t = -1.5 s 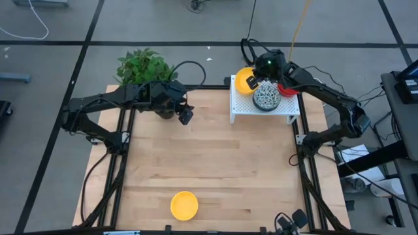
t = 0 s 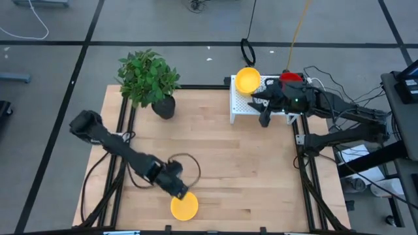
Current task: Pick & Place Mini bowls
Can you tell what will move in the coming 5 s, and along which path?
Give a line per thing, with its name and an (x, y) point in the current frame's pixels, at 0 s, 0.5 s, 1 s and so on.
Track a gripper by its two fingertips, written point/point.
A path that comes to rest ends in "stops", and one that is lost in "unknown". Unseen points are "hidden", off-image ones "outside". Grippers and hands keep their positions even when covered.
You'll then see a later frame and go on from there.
yellow mini bowl: (184, 206) (195, 192) (207, 179) (217, 163) (221, 150) (223, 146) (223, 146) (223, 146) (223, 146) (226, 145) (231, 130)
robot's left gripper: (175, 186)/(182, 191) (174, 191)/(180, 197) (194, 187)/(194, 187) (214, 153)/(214, 153) (217, 138)/(217, 138) (217, 134)/(218, 136) (209, 132)/(213, 138) (196, 137)/(199, 143) (179, 141)/(179, 147) (169, 134)/(168, 141) (165, 131)/(163, 139)
robot's right gripper: (248, 102)/(251, 95) (247, 109)/(249, 102) (247, 110)/(249, 104) (246, 116)/(248, 112) (246, 117)/(247, 113) (246, 117)/(247, 113) (244, 130)/(244, 125) (234, 154)/(233, 145) (230, 161)/(227, 153) (228, 160)/(227, 155) (227, 146)/(227, 146)

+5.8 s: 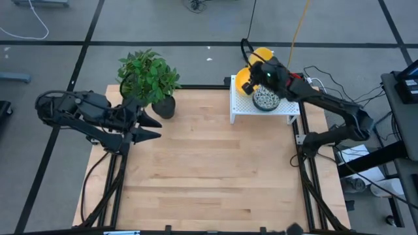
yellow mini bowl: (261, 59) (257, 66) (253, 72) (249, 78) stops
robot's left gripper: (163, 126)/(162, 134) (161, 124)/(159, 133) (158, 123)/(156, 132) (155, 123)/(153, 132) (153, 121)/(151, 130) (147, 121)/(145, 129) (159, 141)/(153, 149) (163, 136)/(158, 143) (162, 136)/(157, 143) (169, 139)/(165, 144) (171, 134)/(170, 140)
robot's right gripper: (249, 70)/(249, 70) (247, 70)/(247, 70) (237, 82)/(237, 82) (237, 82)/(239, 80) (240, 72)/(246, 67) (260, 79)/(266, 73) (263, 98)/(267, 92) (257, 115)/(259, 109) (255, 130)/(256, 124) (254, 136)/(255, 130) (255, 134)/(256, 129)

